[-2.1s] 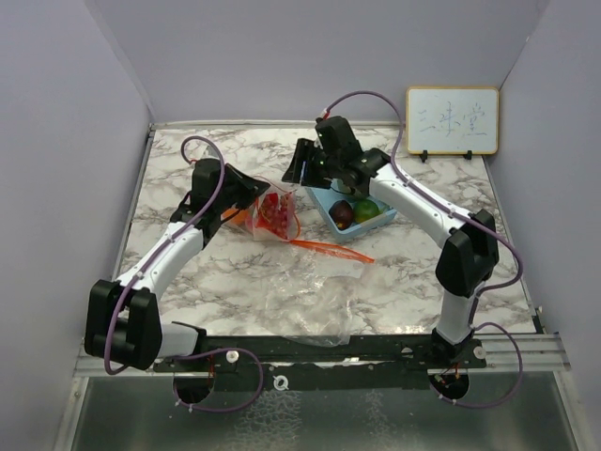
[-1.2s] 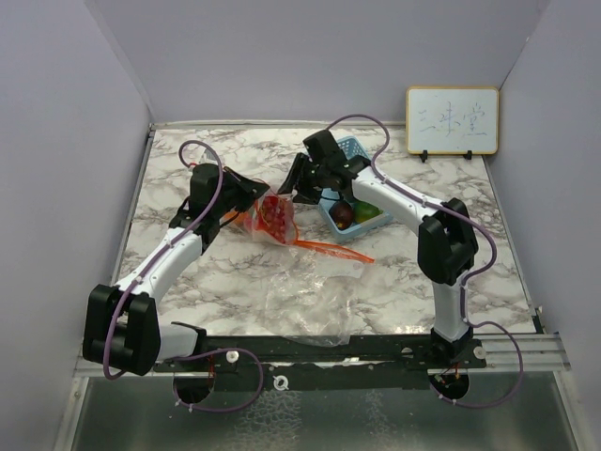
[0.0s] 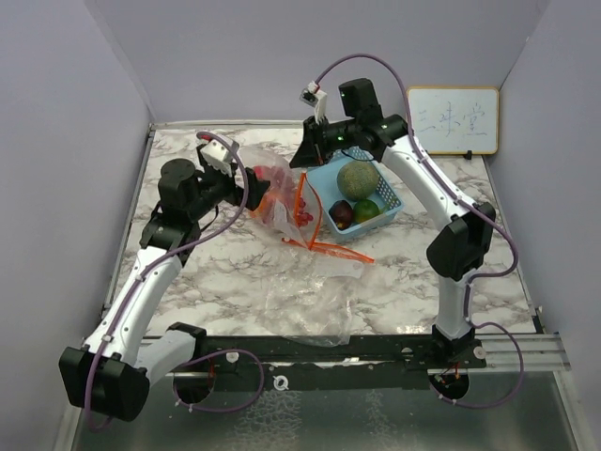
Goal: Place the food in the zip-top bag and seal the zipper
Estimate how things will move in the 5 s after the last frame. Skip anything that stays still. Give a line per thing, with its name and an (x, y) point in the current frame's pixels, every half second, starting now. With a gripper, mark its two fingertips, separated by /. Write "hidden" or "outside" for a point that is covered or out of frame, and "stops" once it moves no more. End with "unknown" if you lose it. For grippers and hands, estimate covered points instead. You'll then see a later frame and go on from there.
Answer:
clear zip-top bag with orange zipper: (285, 198) (312, 229) (317, 285) (317, 293) (317, 293) (317, 291) (315, 283) (316, 284) (317, 291) (316, 291) (316, 280)
orange fruit: (267, 209) (291, 239) (292, 257) (292, 259) (292, 259) (292, 259) (291, 256) stops
yellow-pink peach: (272, 195) (300, 218) (318, 263) (320, 270) (320, 270) (321, 270) (323, 269) (325, 277) (326, 289) (326, 289) (326, 282)
red apple: (263, 179) (281, 221) (292, 280) (294, 288) (294, 288) (294, 287) (295, 283) stops
bunch of red grapes: (300, 210) (332, 239) (346, 286) (348, 292) (348, 292) (349, 291) (349, 286) (345, 280) (339, 275) (339, 275) (340, 267)
robot's left gripper: (241, 165)/(271, 182) (280, 147)/(297, 177) (295, 163)/(306, 192) (300, 160)/(312, 188) (295, 152)/(312, 174) (294, 154)/(311, 173) (297, 153)/(313, 172) (295, 143)/(310, 163) stops
robot's right gripper: (290, 164)/(291, 164) (297, 164)/(297, 163) (322, 167)/(335, 160) (351, 246)/(368, 245) (357, 292)/(374, 295) (351, 301)/(364, 304) (352, 299)/(353, 299) (326, 205)/(327, 205) (354, 269)/(379, 271) (347, 299)/(367, 305) (346, 290)/(347, 290)

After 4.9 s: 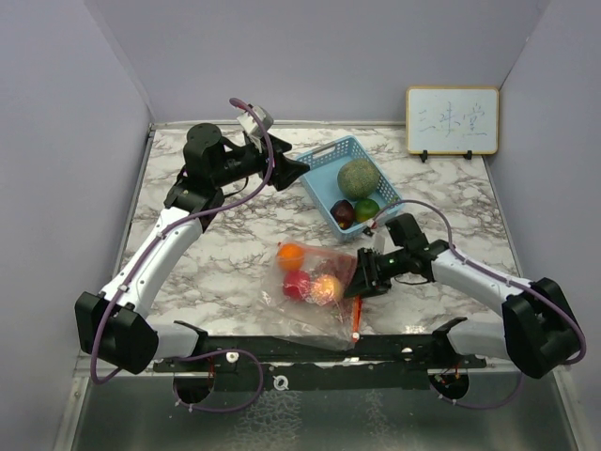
clear zip-top bag with orange zipper: (315, 291) (322, 249) (316, 213) (313, 207) (313, 194) (312, 193) (310, 193) (299, 185) (290, 192) (293, 199) (293, 204)
orange fruit: (290, 256) (293, 243) (303, 207) (297, 202) (292, 192) hidden (286, 188) hidden hidden hidden hidden
yellow-pink peach: (326, 289) (327, 259) (314, 228) (308, 224) (301, 213) (300, 212) (300, 212) hidden hidden (285, 198) (284, 200)
red apple: (297, 285) (300, 267) (289, 224) (286, 225) hidden hidden hidden hidden (257, 188) (257, 199) (256, 203)
bunch of red grapes: (338, 275) (345, 244) (339, 219) (332, 213) (325, 204) (325, 202) (323, 201) (314, 191) (302, 198) (298, 210) (294, 217)
robot's left gripper: (294, 147)/(310, 166) (296, 141)/(308, 157) (285, 131)/(297, 151) (292, 173)/(301, 190) (295, 204)/(306, 219) (303, 187)/(316, 200) (310, 187)/(319, 197) (306, 181)/(306, 181) (282, 170)/(282, 170) (281, 165)/(281, 165) (289, 173)/(289, 174)
robot's right gripper: (344, 294)/(352, 296) (333, 217)/(333, 217) (322, 175)/(323, 175) (314, 167)/(315, 167) (305, 157)/(306, 157) (304, 153)/(305, 153) (304, 156)/(306, 156) (309, 157)/(314, 156) (329, 154)/(342, 142) (312, 164)/(313, 147) (289, 172)/(288, 158)

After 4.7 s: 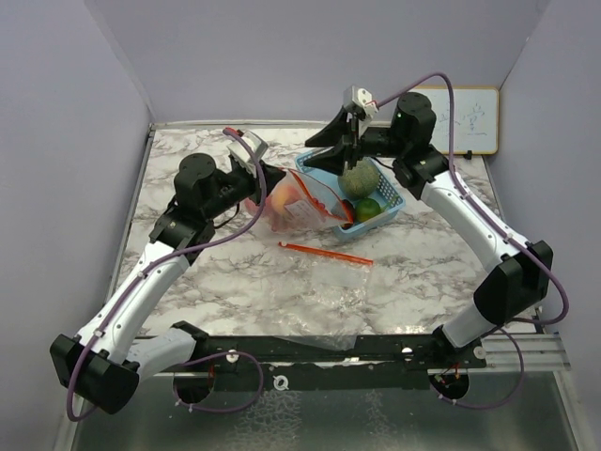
clear zip-top bag with orange zipper: (294, 202) (292, 205) (293, 207) (293, 208) (286, 204) (275, 193) (261, 187) (222, 185) (214, 189) stops
yellow-pink peach: (285, 198) (283, 201) (285, 203) (286, 206) (278, 204) (267, 195) (253, 189) (217, 184) stops
red apple: (256, 203) (256, 204) (257, 206) (256, 209) (249, 208) (241, 202) (238, 199) hidden hidden hidden hidden
bunch of red grapes: (297, 215) (293, 218) (294, 220) (294, 222) (288, 219) (278, 211) (264, 206) (223, 206) (215, 210) stops
robot's left gripper: (286, 171)/(286, 172) (289, 174)/(289, 174) (289, 174)/(290, 174) (289, 173)/(289, 174) (281, 170)/(282, 170) (254, 154)/(255, 154) (243, 149)/(243, 149) (201, 144)/(236, 140) (237, 131)/(268, 128) (256, 146)/(280, 143) (256, 150)/(279, 148)
robot's right gripper: (303, 162)/(304, 145) (288, 173)/(287, 160) (288, 178)/(286, 162) (285, 170)/(285, 167) (290, 172)/(291, 170) (314, 188)/(315, 185) (330, 194)/(335, 187) (338, 197)/(362, 183) (354, 262)/(379, 257) (349, 259)/(371, 252) (358, 265)/(359, 265)

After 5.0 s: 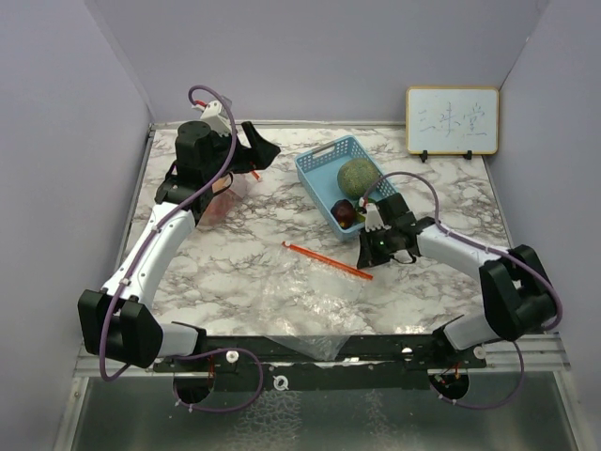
clear zip-top bag with orange zipper: (312, 301) (312, 301) (312, 301) (307, 297) (305, 259) (304, 224) (299, 205) (299, 205) (298, 205) (294, 197) (292, 191)
robot's left gripper: (256, 150)/(279, 148) (257, 154)/(279, 151) (256, 160)/(278, 156) (257, 161)/(278, 158) (273, 157)/(284, 153) (285, 177)/(295, 168) (298, 185)/(309, 175) (304, 178)/(311, 172) (311, 175)/(311, 175) stops
robot's right gripper: (358, 266)/(359, 265) (349, 263)/(368, 257) (345, 273)/(366, 266) (346, 274)/(348, 273) (335, 234)/(337, 233) (328, 193)/(330, 193) (315, 187)/(316, 186) (313, 187)/(314, 186) (313, 189)/(314, 188) (309, 169)/(328, 159) (311, 175)/(327, 167)

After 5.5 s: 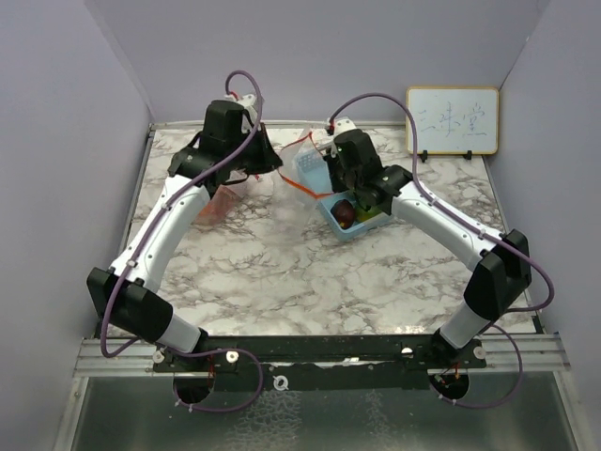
clear zip-top bag with orange zipper: (300, 190) (294, 196) (291, 198) (297, 189) (287, 182) (286, 180) (287, 181) (288, 181) (289, 183) stops
dark maroon fruit: (343, 214) (343, 214) (343, 214) (343, 214) (343, 214) (343, 214) (345, 213) (325, 191) (293, 161) (272, 206) (272, 207)
robot's left gripper: (281, 162)/(281, 162) (243, 164)/(243, 164) (258, 174)/(258, 174) (270, 168)/(270, 168) (265, 162)/(266, 162) (268, 164)/(268, 164) (270, 164)/(270, 164) (271, 166)/(272, 166) (275, 167)/(275, 167) stops
robot's right gripper: (333, 175)/(334, 174) (316, 185)/(317, 185) (311, 187)/(335, 179) (318, 170)/(348, 163) (340, 182)/(371, 180) (336, 216)/(363, 215) (339, 217)/(354, 217) (332, 174)/(347, 170) (291, 170)/(307, 163) (320, 159)/(351, 151) (347, 205)/(379, 198)

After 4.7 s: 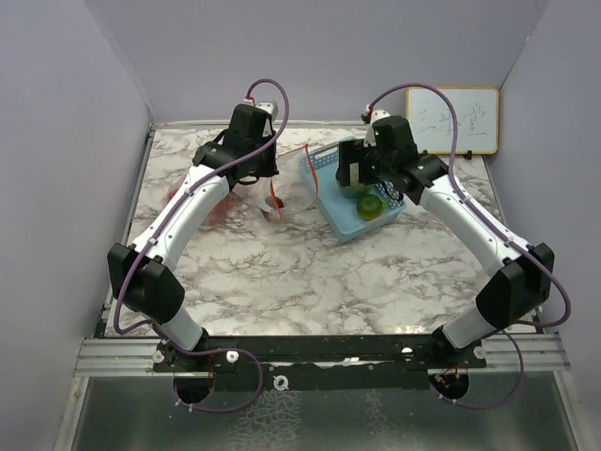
green lime: (369, 207) (368, 207) (362, 199) (340, 178) (299, 178) (290, 195) (286, 202) stops
robot's right gripper: (338, 175)/(371, 169) (351, 209)/(382, 201) (359, 208)/(379, 202) (328, 170)/(346, 159) (289, 184)/(306, 173) (312, 166)/(341, 157) (343, 204)/(369, 200) (360, 215)/(383, 212) (365, 211)/(367, 211) (352, 179)/(363, 177) (354, 212)/(376, 209)

